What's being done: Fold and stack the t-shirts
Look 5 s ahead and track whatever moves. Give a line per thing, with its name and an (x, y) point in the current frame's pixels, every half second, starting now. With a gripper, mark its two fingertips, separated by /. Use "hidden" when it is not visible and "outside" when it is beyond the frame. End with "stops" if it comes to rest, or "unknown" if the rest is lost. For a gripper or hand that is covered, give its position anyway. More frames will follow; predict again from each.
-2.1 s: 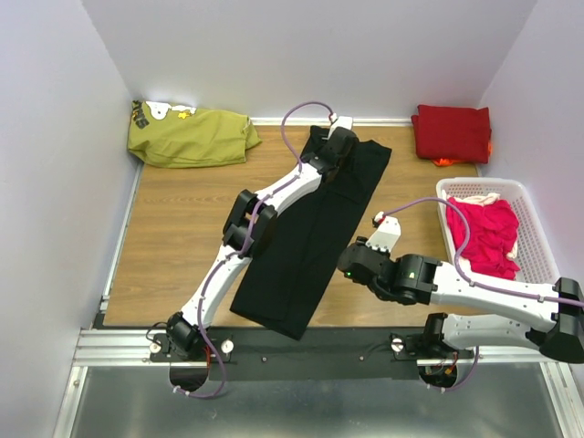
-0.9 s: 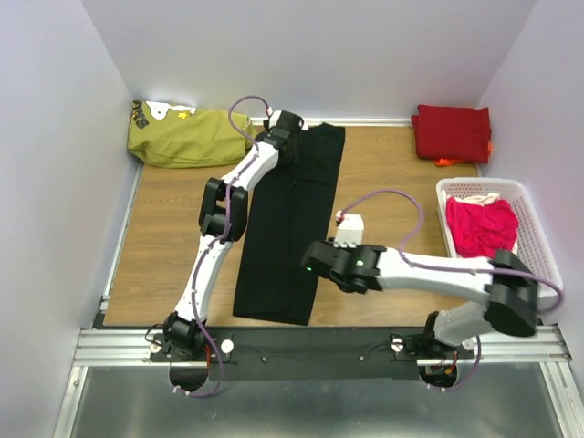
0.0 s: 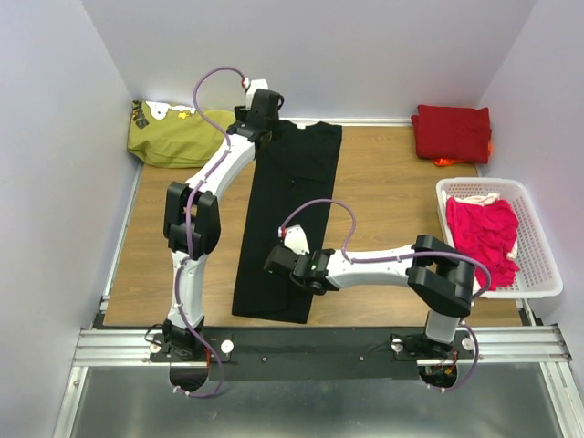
black t-shirt: (287, 222) (293, 224) (297, 217) (301, 223) (305, 229) (307, 232) stops
robot's left gripper: (247, 134)/(267, 131) (236, 156)/(256, 153) (228, 186)/(248, 180) (235, 182)/(255, 176) (243, 213)/(264, 209) (264, 270)/(285, 270) (266, 314)/(286, 310) (272, 332)/(290, 327) (269, 334)/(282, 329) (276, 332)/(276, 332) (278, 329)/(278, 329)
robot's right gripper: (296, 280)/(300, 279) (308, 284)/(312, 282) (318, 268)/(322, 268) (330, 283)/(333, 283) (333, 285)/(346, 284) (346, 296)/(359, 295) (351, 303)/(363, 302) (351, 312)/(360, 311) (337, 315)/(346, 314) (338, 318)/(338, 318) (347, 319)/(347, 319)

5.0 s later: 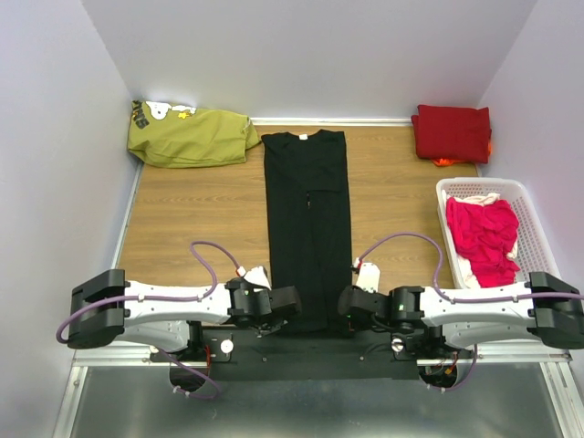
black t-shirt: (309, 232) (308, 219) (310, 202) (311, 194) (310, 191) stops
robot's left gripper: (278, 329)/(278, 329) (278, 301)/(278, 301) (281, 247)/(281, 247) (279, 212)/(279, 212) (274, 199)/(274, 199) (261, 179)/(272, 176) (258, 183)/(267, 181) (271, 202)/(275, 201) (279, 201)/(281, 201) (286, 183)/(288, 183) (277, 157)/(279, 157)
robot's right gripper: (347, 319)/(347, 319) (345, 291)/(345, 291) (350, 244)/(350, 244) (349, 209)/(349, 209) (341, 194)/(341, 194) (342, 174)/(356, 174) (343, 182)/(354, 181) (328, 209)/(337, 208) (326, 209)/(334, 208) (325, 192)/(332, 191) (340, 157)/(348, 158)

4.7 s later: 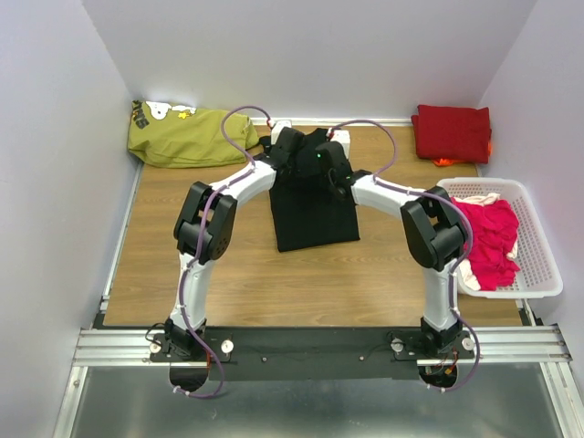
black t-shirt: (310, 189) (310, 189) (310, 189) (310, 189) (310, 189) (310, 189) (313, 193) (317, 207) (318, 209) (319, 205) (322, 198)
robot's left gripper: (284, 169)/(286, 169) (271, 164)/(273, 164) (255, 212)/(269, 209) (267, 238)/(279, 235) (280, 245)/(287, 243) (283, 247)/(284, 247) (278, 245)/(278, 245) (265, 241)/(265, 241) (262, 245)/(262, 245) (265, 221)/(265, 221) (280, 188)/(280, 188)
robot's right gripper: (327, 175)/(334, 175) (346, 164)/(357, 165) (355, 205)/(371, 206) (355, 233)/(371, 234) (354, 233)/(367, 235) (353, 234)/(355, 234) (355, 240)/(355, 240) (341, 265)/(341, 265) (345, 267)/(345, 267) (354, 237)/(354, 237) (365, 217)/(365, 217)

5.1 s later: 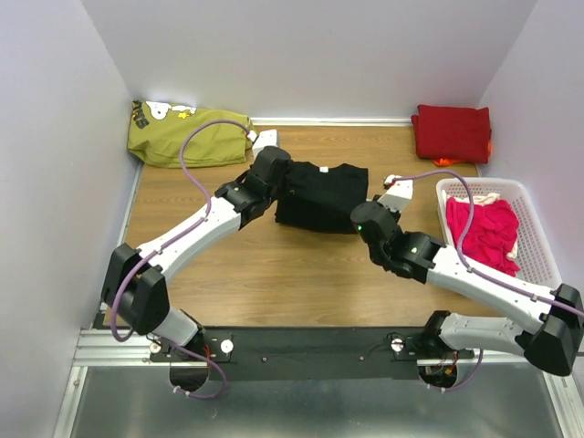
black t-shirt: (322, 197) (326, 195) (320, 187) (320, 185) (320, 185) (320, 185) (320, 185) (319, 185) (325, 184) (359, 159) (392, 133)
robot's left gripper: (283, 183)/(283, 183) (294, 165)/(294, 165) (287, 158)/(287, 158) (275, 137)/(288, 136) (274, 158)/(285, 158) (265, 167)/(277, 167) (260, 163)/(272, 162) (257, 158)/(270, 157) stops
robot's right gripper: (370, 210)/(370, 210) (375, 181)/(375, 181) (362, 167)/(362, 167) (366, 149)/(375, 152) (359, 171)/(377, 175) (358, 179)/(375, 185) (350, 185)/(364, 191) (343, 184)/(349, 187) (352, 187)/(352, 187) (377, 148)/(377, 148) (409, 117)/(409, 117)

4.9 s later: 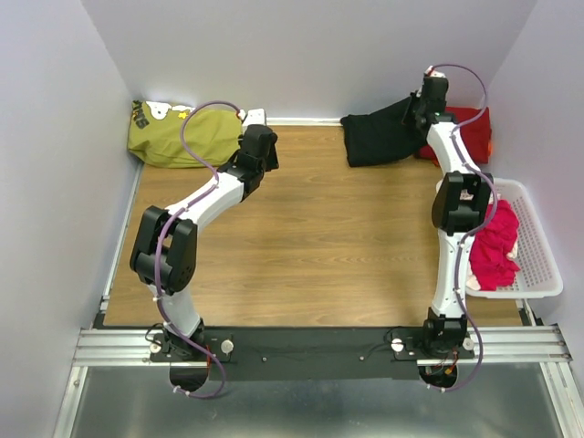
black t-shirt: (384, 135) (423, 123) (441, 119) (454, 118) (456, 122) (452, 129) (453, 132) (453, 132) (454, 133) (457, 135) (458, 135)
robot's left gripper: (259, 156)/(270, 155) (264, 159)/(275, 158) (266, 156)/(276, 155) (265, 158)/(276, 157) (266, 161)/(276, 160) (266, 162)/(276, 161) (266, 163)/(277, 162) (265, 169)/(275, 168) stops
robot's right gripper: (406, 119)/(406, 119) (451, 103)/(451, 103) (486, 109)/(486, 109) (496, 108)/(496, 108) (497, 117)/(497, 117) (492, 116)/(507, 126) (453, 99)/(470, 109) (416, 125)/(432, 133) (417, 140)/(432, 148) (431, 144)/(446, 152) (436, 126)/(454, 134)

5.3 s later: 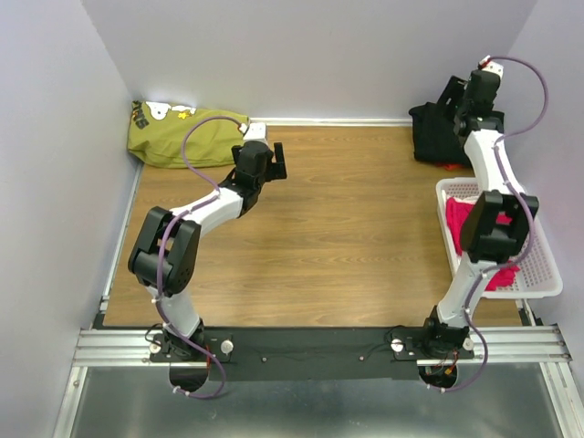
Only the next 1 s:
robot's left gripper: (254, 164)/(280, 162) (254, 171)/(281, 171) (247, 177)/(275, 176)
robot's right gripper: (438, 105)/(459, 114) (376, 146)/(399, 149) (346, 188)/(369, 187)

